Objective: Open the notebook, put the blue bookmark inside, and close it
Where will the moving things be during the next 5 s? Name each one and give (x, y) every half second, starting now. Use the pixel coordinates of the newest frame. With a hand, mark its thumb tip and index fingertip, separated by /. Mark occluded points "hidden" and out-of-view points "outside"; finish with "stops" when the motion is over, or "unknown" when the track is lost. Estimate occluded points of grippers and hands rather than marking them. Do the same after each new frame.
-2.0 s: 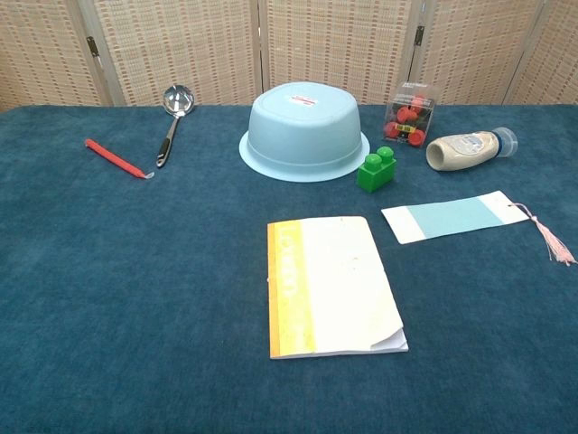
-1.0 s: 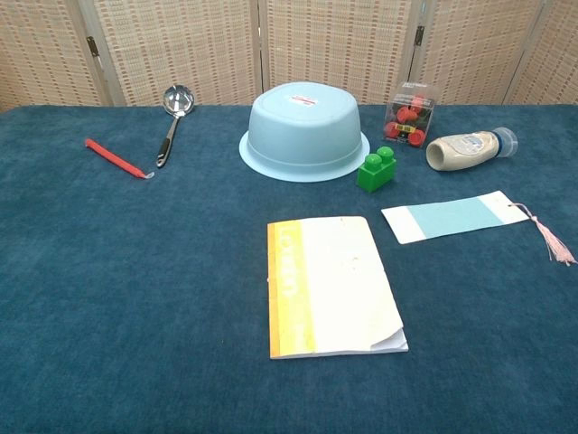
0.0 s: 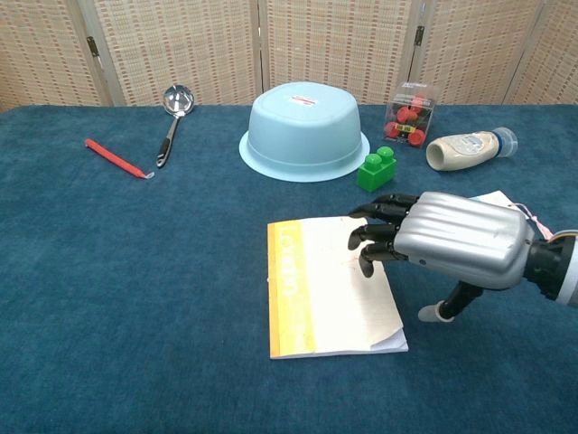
yellow and white notebook: (331, 285) (328, 284) (319, 280) (302, 273) (291, 269) (275, 264) (274, 262) (336, 268) (388, 266) (375, 278) (332, 291)
blue bookmark with pink tassel: (454, 217) (454, 217) (454, 217) (454, 217) (454, 217) (454, 217) (454, 217) (454, 217) (472, 216) (476, 216) hidden
right robot hand: (421, 315)/(368, 275) (404, 316)/(351, 281) (387, 313)/(340, 285) (364, 306)/(328, 286) (346, 301)/(318, 284) (321, 282)/(303, 273) (303, 265)/(297, 259) (370, 251)/(361, 244) (420, 238)/(409, 234) (329, 250)/(317, 250) (238, 291)/(223, 291)

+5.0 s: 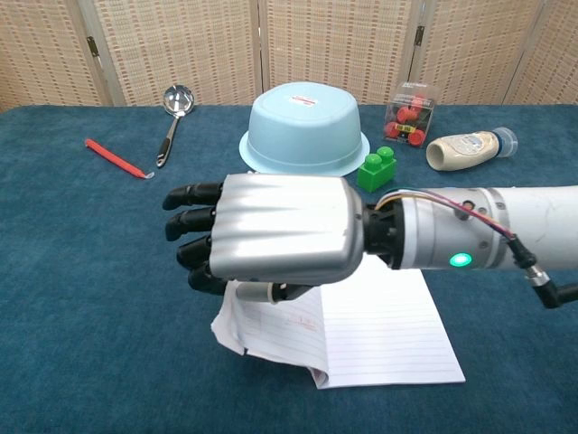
yellow and white notebook: (332, 291) (314, 294) stops
right robot hand: (238, 291)/(223, 291) (207, 289)/(190, 288) (204, 271)/(185, 269) (226, 268)/(108, 228) (264, 217)/(184, 187) (323, 235)/(262, 213) (338, 278)/(284, 261) (327, 294)/(275, 278) (353, 255)/(299, 227) (447, 222)/(391, 175) (507, 223)/(455, 174)

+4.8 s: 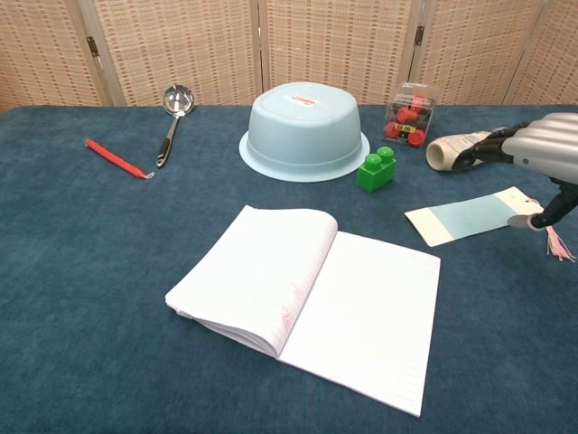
blue bookmark with pink tassel: (476, 216) (476, 216) (476, 216) (475, 215) (475, 214) (466, 211) (405, 243) (350, 286) (340, 306) stops
right robot hand: (508, 221)/(453, 169) (506, 226)/(457, 182) (490, 231)/(444, 193) (487, 232)/(445, 200) (488, 232)/(448, 201) (479, 226)/(436, 196) (427, 255)/(373, 227) (380, 290)/(318, 269) (373, 304)/(308, 288) (376, 306)/(308, 290) (380, 306)/(306, 288)

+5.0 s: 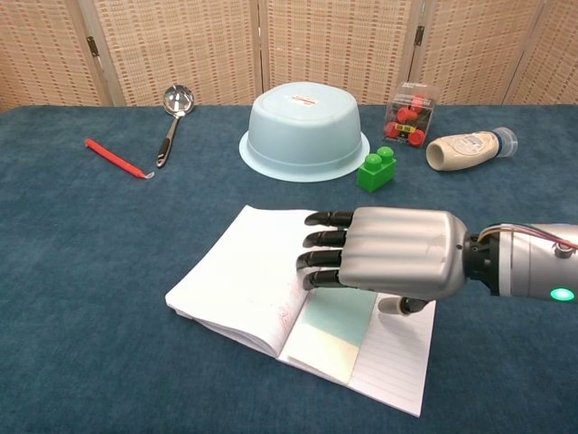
right robot hand: (380, 306)/(306, 288) (377, 306)/(281, 277) (381, 297)/(288, 265) (366, 297)/(274, 266) (387, 268)/(296, 224) (471, 223)/(387, 158) (556, 205)/(486, 123) (576, 209)/(514, 122) (576, 207)/(519, 119) (576, 203)/(528, 115) (576, 198)/(537, 111)
left robot hand: outside outside outside outside outside (0, 255)/(21, 161) (34, 276)/(81, 185) (92, 298)/(154, 210) (137, 302)/(192, 220) (166, 305)/(217, 226) (191, 310)/(241, 227)

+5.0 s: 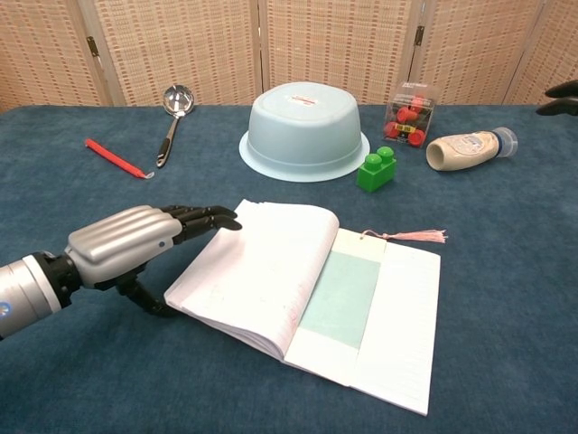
yellow and white notebook: (313, 294) (319, 284) (353, 303) (374, 315) (374, 315) (374, 315) (374, 315) (364, 310) (352, 306) (348, 307) (348, 308)
right robot hand: (576, 198)/(537, 111) (576, 175)/(553, 86) outside outside (547, 222)/(503, 134) (483, 266)/(406, 184) (447, 281)/(370, 206) (422, 274)/(341, 203) (406, 266)/(326, 196) (461, 224)/(390, 144) outside
left robot hand: (191, 310)/(241, 227) (222, 299)/(273, 195) (289, 304)/(353, 180) (300, 318)/(374, 192) (224, 307)/(290, 194) (162, 261)/(213, 147) (140, 253)/(186, 138) (132, 247)/(175, 135) (124, 242)/(165, 131) (98, 225)/(133, 115) outside

